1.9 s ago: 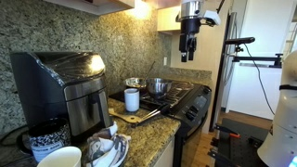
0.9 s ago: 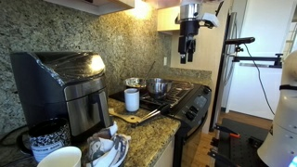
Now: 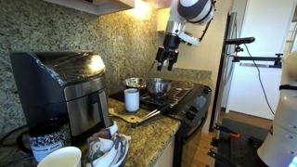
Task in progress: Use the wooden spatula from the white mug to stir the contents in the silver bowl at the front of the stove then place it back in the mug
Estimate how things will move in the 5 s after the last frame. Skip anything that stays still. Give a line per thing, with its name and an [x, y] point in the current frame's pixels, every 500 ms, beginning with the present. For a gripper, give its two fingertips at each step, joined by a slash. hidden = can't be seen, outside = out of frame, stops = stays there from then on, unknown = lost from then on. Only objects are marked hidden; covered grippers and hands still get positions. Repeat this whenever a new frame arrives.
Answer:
gripper: [168, 70]/[159, 70] [159, 65]/[148, 63] [158, 63]/[146, 62] [162, 65]/[150, 64] [162, 65]/[149, 64] [162, 63]/[148, 62] [161, 64]/[148, 62] [159, 65]/[149, 64] [155, 65]/[152, 65] [153, 65]/[153, 65] [154, 67]/[150, 67]

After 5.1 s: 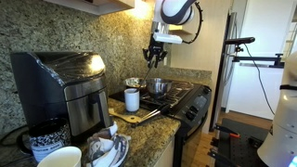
gripper: [155, 67]/[149, 67] [160, 65]/[147, 65] [161, 64]/[147, 64] [161, 64]/[147, 64] [161, 64]/[147, 63] [160, 67]/[147, 67] [160, 67]/[146, 67] [159, 66]/[146, 66] [157, 66]/[147, 66] [153, 67]/[150, 68] [150, 66]/[148, 66]

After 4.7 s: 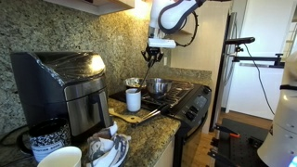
wooden spatula: [142, 84] [141, 83] [140, 82] [140, 80] [138, 77] [135, 73] [133, 69] [133, 67] [136, 63] [146, 58] [153, 55]
white mug: [133, 100] [133, 100] [133, 100] [134, 100] [134, 100] [131, 99] [128, 98] stops
gripper: [151, 66]/[149, 66] [150, 66]/[147, 66] [148, 65]/[146, 65] [145, 62]/[144, 61] [143, 60]/[141, 60] [141, 54]/[139, 54] [141, 48]/[139, 48] [141, 46]/[140, 46] [148, 43]/[146, 42] [158, 37]/[156, 37] [161, 33]/[160, 33]

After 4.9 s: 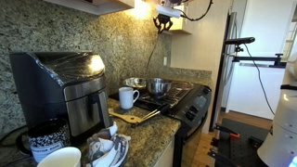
wooden spatula: [151, 54] [158, 56] [162, 65] [160, 70] [156, 73] [157, 74] [160, 74] [161, 73] [157, 73] [155, 74] [162, 76]
gripper: [160, 34]/[159, 33] [164, 36]/[163, 36] [166, 45]/[164, 45] [164, 51]/[162, 51] [159, 53]/[157, 53] [159, 55]/[158, 55] [164, 56]/[163, 56] [167, 55]/[165, 55] [160, 53]/[158, 53] [157, 54]/[155, 54] [164, 57]/[162, 57]

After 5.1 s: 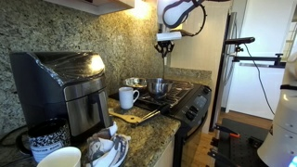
wooden spatula: [164, 76] [161, 75] [155, 75] [156, 76] [165, 76] [163, 75] [158, 74] [154, 67] [152, 59] [147, 56] [143, 61]
gripper: [164, 57]/[163, 57] [163, 55]/[161, 55] [158, 55]/[156, 54] [159, 56]/[158, 56] [166, 57]/[164, 58] [164, 55]/[163, 56] [161, 54]/[159, 55] [158, 47]/[156, 47] [156, 36]/[155, 36] [154, 35]/[153, 35] [153, 40]/[151, 40]

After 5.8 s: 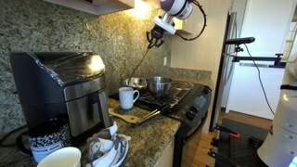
wooden spatula: [136, 68] [136, 70] [134, 71] [133, 72] [133, 72] [133, 72] [134, 72] [135, 72] [134, 73] stops
gripper: [150, 49]/[148, 48] [149, 51]/[147, 50] [146, 53]/[144, 52] [145, 52]/[143, 52] [145, 53]/[144, 52] [145, 54]/[143, 53] [145, 54]/[144, 54] [147, 55]/[145, 55] [147, 57]/[145, 56] [146, 57]/[144, 56] [144, 57]/[143, 56]

